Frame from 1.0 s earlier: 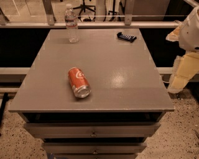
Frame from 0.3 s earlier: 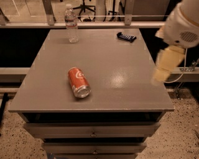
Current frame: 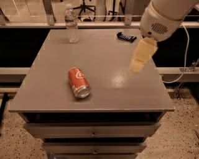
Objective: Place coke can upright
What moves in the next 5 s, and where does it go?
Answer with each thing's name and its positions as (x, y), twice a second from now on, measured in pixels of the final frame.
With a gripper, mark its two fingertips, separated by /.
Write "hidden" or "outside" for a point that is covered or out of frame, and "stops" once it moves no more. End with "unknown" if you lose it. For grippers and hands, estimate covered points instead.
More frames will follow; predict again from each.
red coke can: (79, 83) (79, 83) (79, 83) (79, 83) (79, 83) (79, 83) (79, 83) (79, 83) (79, 82) (82, 75) (86, 66)
robot gripper: (132, 73)/(142, 29) (112, 68)/(129, 27) (101, 66)/(122, 28) (82, 72)/(110, 38) (64, 77)/(104, 50) (56, 81)/(98, 59) (57, 83)/(93, 66) (63, 84)/(89, 71) (68, 83)/(85, 74) (69, 74)/(86, 65) (70, 63)/(86, 57)

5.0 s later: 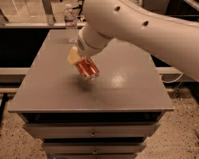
red coke can: (86, 66) (79, 61) (81, 58) (83, 57) (80, 53) (77, 52) (74, 58) (75, 63) (76, 66) (79, 66) (80, 66)
robot gripper: (70, 63)/(86, 57) (67, 53)/(77, 48) (69, 50)/(78, 45) (71, 48)/(79, 43) (69, 46)/(79, 38) (65, 48)/(78, 37) (63, 55)/(76, 43) (64, 59)/(77, 48) (67, 62)/(79, 52) (72, 70)/(87, 53) (77, 81)/(100, 50)

